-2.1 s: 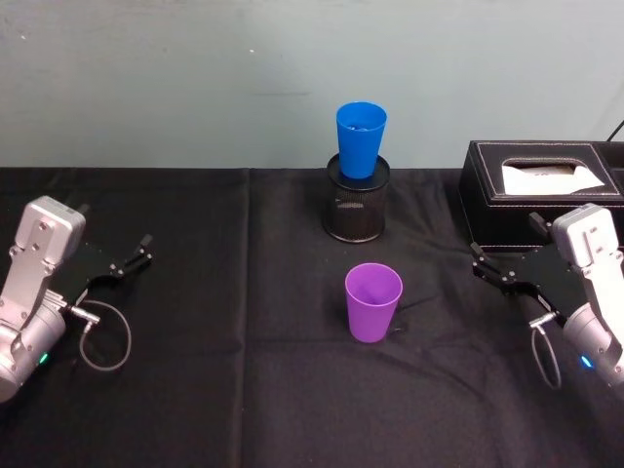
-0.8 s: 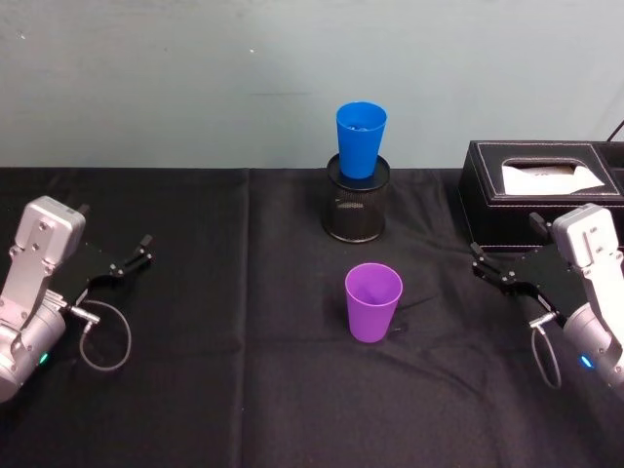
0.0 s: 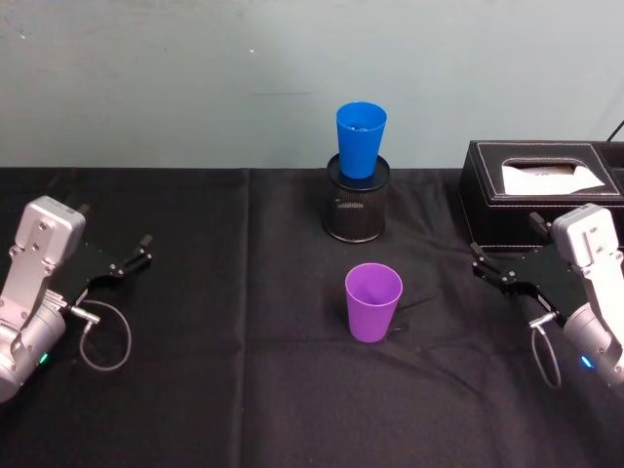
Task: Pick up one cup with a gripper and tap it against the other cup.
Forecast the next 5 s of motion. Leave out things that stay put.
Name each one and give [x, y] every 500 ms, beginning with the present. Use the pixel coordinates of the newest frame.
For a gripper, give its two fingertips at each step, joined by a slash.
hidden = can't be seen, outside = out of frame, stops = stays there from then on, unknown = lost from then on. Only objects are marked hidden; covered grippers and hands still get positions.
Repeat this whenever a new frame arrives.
purple plastic cup: [372, 301] [372, 301] [372, 301] [372, 301] [373, 297] [373, 293] [373, 290] [381, 234] [383, 207] stops
robot's right gripper: [475, 248]/[531, 219] [485, 268]/[540, 239] [415, 335]/[462, 298] [366, 323]/[410, 286] [346, 305]/[390, 269] [347, 302]/[388, 269] [349, 291]/[382, 264] [355, 235]/[389, 207] [356, 199]/[391, 172] stops

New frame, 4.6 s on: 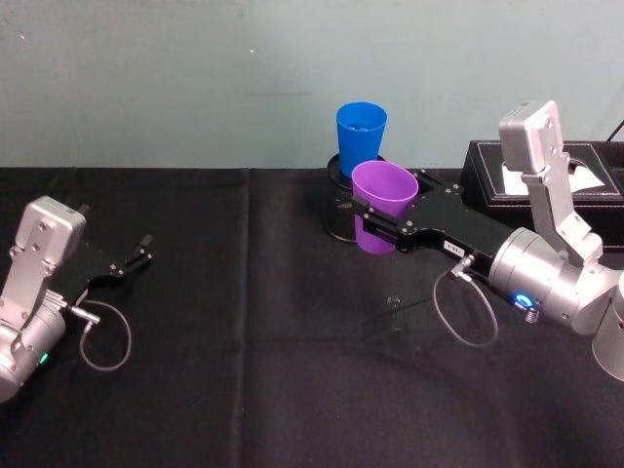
purple plastic cup: [382, 206] [382, 206] [382, 207] [382, 207] [382, 207] [380, 201] [377, 191] [377, 168] [376, 144] [374, 126] [371, 121]
robot's right gripper: [356, 202]/[390, 175] [355, 203]/[390, 176] [356, 203]/[390, 176] [356, 203]/[390, 176] [356, 203]/[390, 176] [356, 203]/[390, 176] [351, 181]/[386, 155] [354, 149]/[388, 128] [353, 127]/[387, 108] [350, 118]/[384, 99] [346, 113]/[380, 94]

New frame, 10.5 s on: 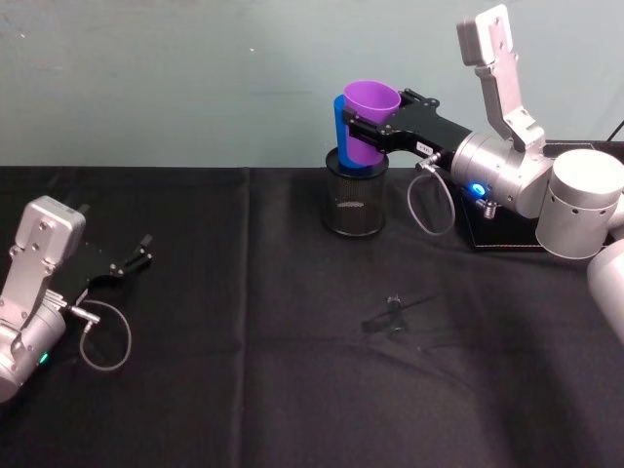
purple plastic cup: [370, 122] [361, 134] [362, 194] [370, 264] [371, 289] [368, 294] [367, 297] stops
robot's right gripper: [346, 114]/[379, 95] [342, 118]/[375, 98] [334, 176]/[369, 152] [344, 275]/[380, 246] [346, 291]/[381, 263] [342, 293]/[377, 267] [338, 298]/[382, 264] [328, 266]/[378, 227] [417, 229]/[477, 211] [425, 250]/[483, 236] [425, 248]/[483, 234]

